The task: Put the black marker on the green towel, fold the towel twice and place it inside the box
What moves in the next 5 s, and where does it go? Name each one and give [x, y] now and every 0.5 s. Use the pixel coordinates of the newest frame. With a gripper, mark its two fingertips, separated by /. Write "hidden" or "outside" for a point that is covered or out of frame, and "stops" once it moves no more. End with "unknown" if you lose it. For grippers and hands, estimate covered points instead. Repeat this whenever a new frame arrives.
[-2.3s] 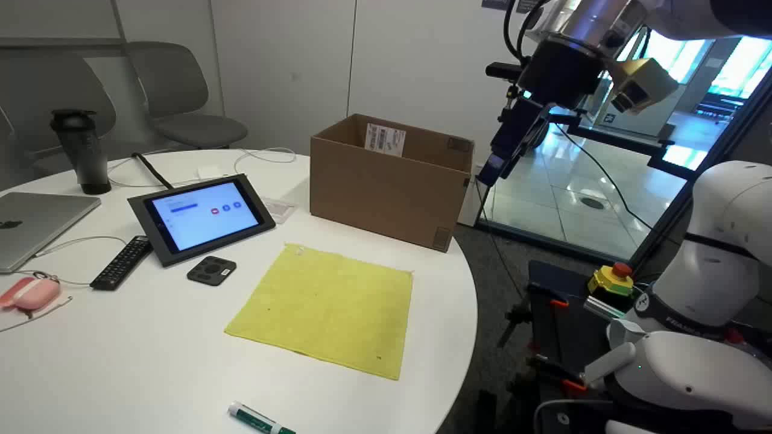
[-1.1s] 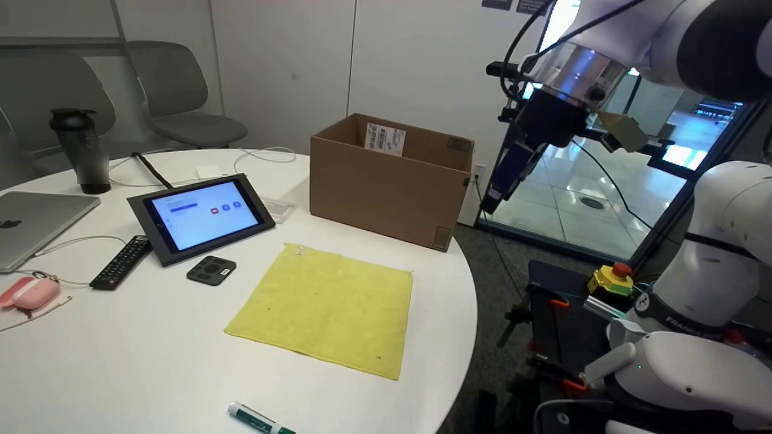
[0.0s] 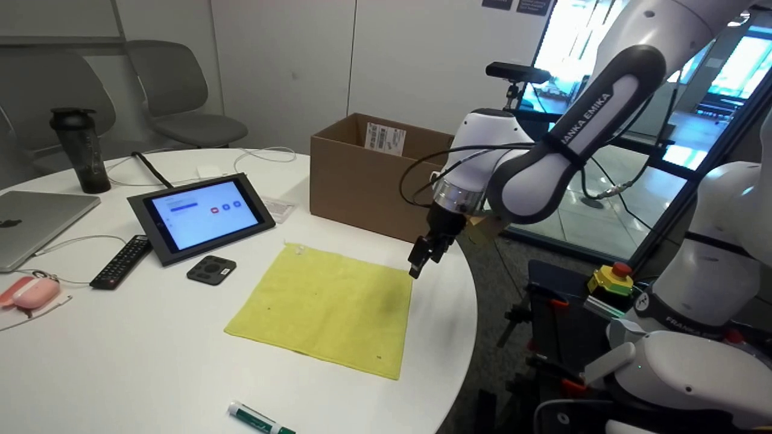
green and white marker: [263, 423] [263, 423] [263, 423] [263, 423] [263, 423] [263, 423] [263, 423] [263, 423] [264, 418] [267, 392] [274, 365]
gripper: [433, 262]/[414, 276] [414, 270]/[396, 286] [392, 287]/[378, 310] [367, 329]/[357, 365] [329, 359]/[315, 404] [295, 381]/[274, 433] [275, 395]/outside [266, 400]/outside [260, 410]/[254, 424] [266, 410]/[262, 422] [267, 352]/[262, 363]

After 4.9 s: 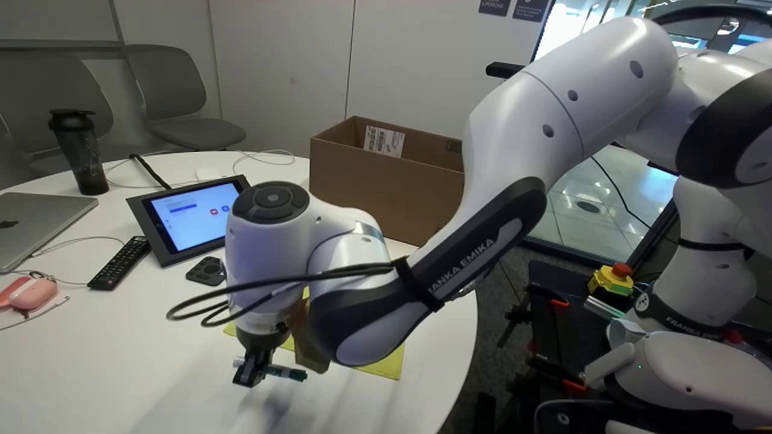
green and white marker: [270, 369] [300, 342] [329, 316] [349, 299] stops
gripper: [264, 365]/[259, 375] [300, 296]/[295, 304] [333, 291]/[329, 298] [346, 293]/[342, 299] [349, 292]/[341, 301] [355, 278]/[336, 301] [386, 268]/[365, 290] [414, 270]/[391, 288] [421, 278]/[396, 292] [415, 285]/[389, 295] [414, 277]/[389, 284]

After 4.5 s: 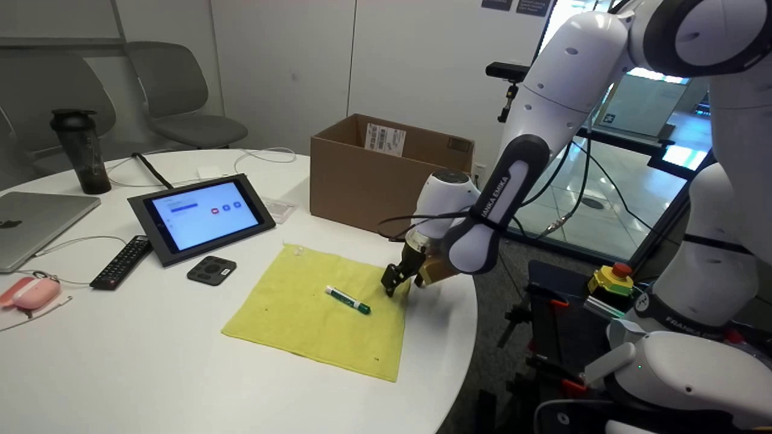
gripper: [415, 285]/[390, 295] [414, 277]/[389, 285] [412, 277]/[390, 284] [407, 280]/[391, 286] [397, 284]/[390, 286] [393, 286]/[389, 288] [378, 292]/[376, 294] [362, 301]/[359, 304] [369, 339]/[367, 343] [358, 305]/[352, 313] [342, 270]/[322, 288]

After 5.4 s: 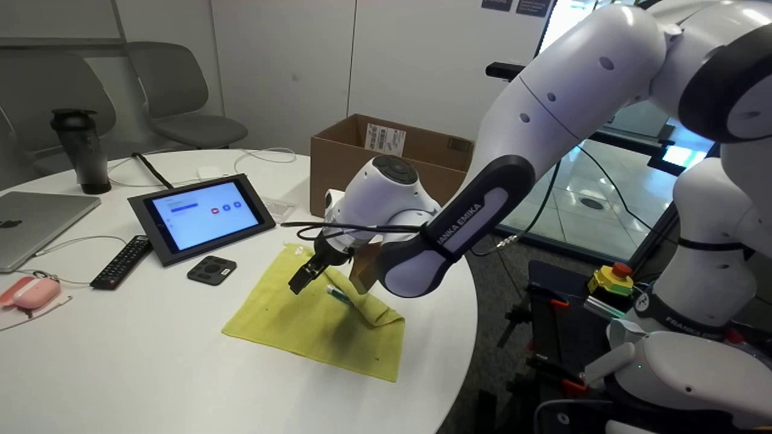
yellow-green towel: [321, 316] [321, 316] [321, 316] [321, 316] [321, 316] [320, 315] [319, 313] [318, 314] [316, 315] [313, 318] [313, 331]
gripper: [320, 268]/[295, 291] [307, 256]/[283, 279] [314, 240]/[290, 259] [324, 241]/[301, 258] [325, 253]/[301, 270] [323, 255]/[300, 270] [314, 259]/[304, 266] [305, 267]/[301, 269] [297, 268]/[294, 271] [286, 267]/[282, 270] [279, 315]/[276, 319]

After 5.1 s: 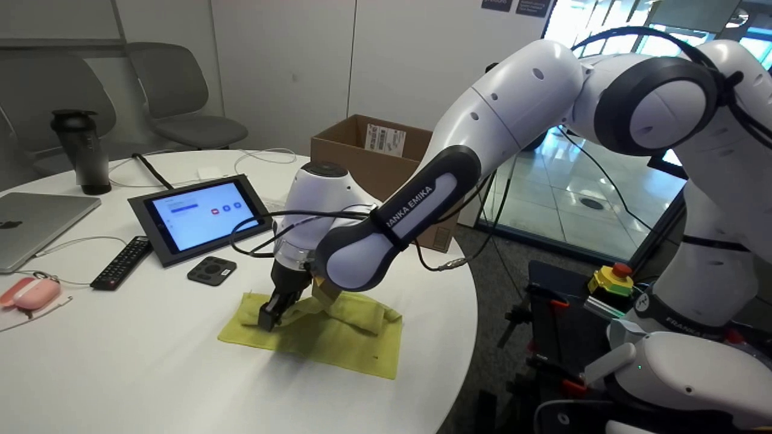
gripper: [279, 320]/[275, 324] [265, 337]/[260, 341] [255, 349]/[249, 352] [260, 368]/[231, 383] [257, 334]/[210, 361] [253, 334]/[214, 372] [256, 333]/[229, 375] [255, 346]/[234, 393] [253, 351]/[235, 395] [248, 355]/[241, 370] [249, 345]/[246, 351]

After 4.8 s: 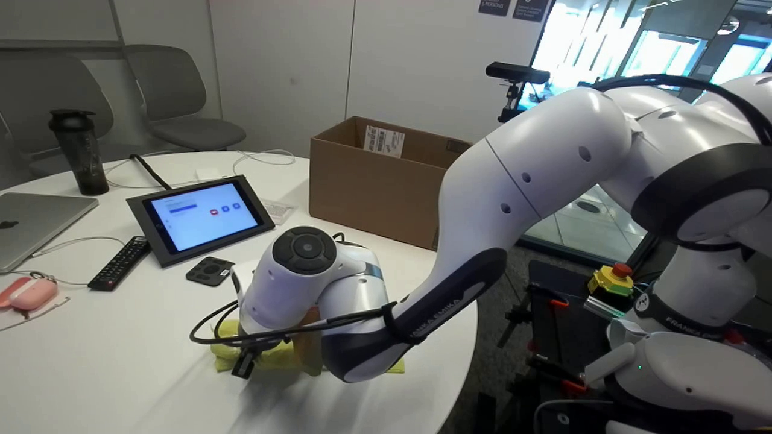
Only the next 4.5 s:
yellow-green towel: [309, 346] [313, 334] [327, 324] [344, 324] [369, 333] [397, 343] [402, 346] [392, 347] [384, 343] [380, 339]
gripper: [248, 353]/[245, 359] [249, 313]/[246, 319] [279, 279]/[276, 284] [326, 279]/[323, 284] [375, 295]/[372, 300] [416, 317]/[413, 322] [419, 325]/[415, 329] [409, 327]/[397, 336] [407, 304]/[377, 323] [392, 289]/[358, 308]

